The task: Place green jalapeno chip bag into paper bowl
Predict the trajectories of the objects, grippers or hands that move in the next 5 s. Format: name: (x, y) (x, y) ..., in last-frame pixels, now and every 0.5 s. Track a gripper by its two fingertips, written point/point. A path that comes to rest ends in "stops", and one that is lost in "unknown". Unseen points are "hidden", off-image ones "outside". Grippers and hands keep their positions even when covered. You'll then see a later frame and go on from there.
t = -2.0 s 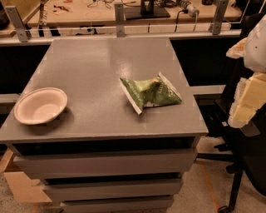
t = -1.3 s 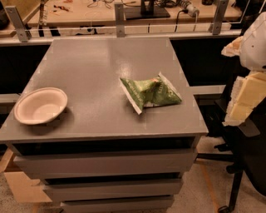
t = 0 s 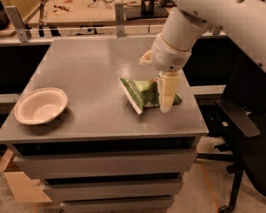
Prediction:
green jalapeno chip bag: (150, 93) (150, 93) (150, 93) (153, 86) (156, 74) (151, 73) (137, 70) (105, 72) (82, 72) (65, 71) (43, 73)
robot gripper: (165, 110)/(140, 63) (157, 112)/(136, 72) (148, 108)/(137, 85) (150, 91)/(145, 81) (156, 73)/(151, 63) (151, 72)/(147, 63) (138, 70)/(133, 61) (105, 72)/(99, 63) (83, 72)/(76, 63) (67, 71)/(59, 63) (45, 72)/(36, 64)

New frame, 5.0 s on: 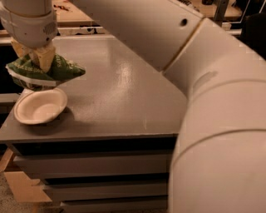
green jalapeno chip bag: (43, 73) (30, 78) (24, 85) (24, 92) (25, 92) (25, 90) (27, 91) (30, 91) (32, 92) (30, 92) (29, 95)
robot gripper: (45, 72)/(36, 64) (31, 77)/(21, 69) (23, 84)/(14, 76) (25, 92)/(15, 84) (26, 91)/(16, 83) (27, 89)/(16, 82) (29, 90)/(18, 83) (32, 91)/(21, 84) (34, 92)/(23, 85) (32, 92)/(21, 85) (42, 95)/(10, 85)

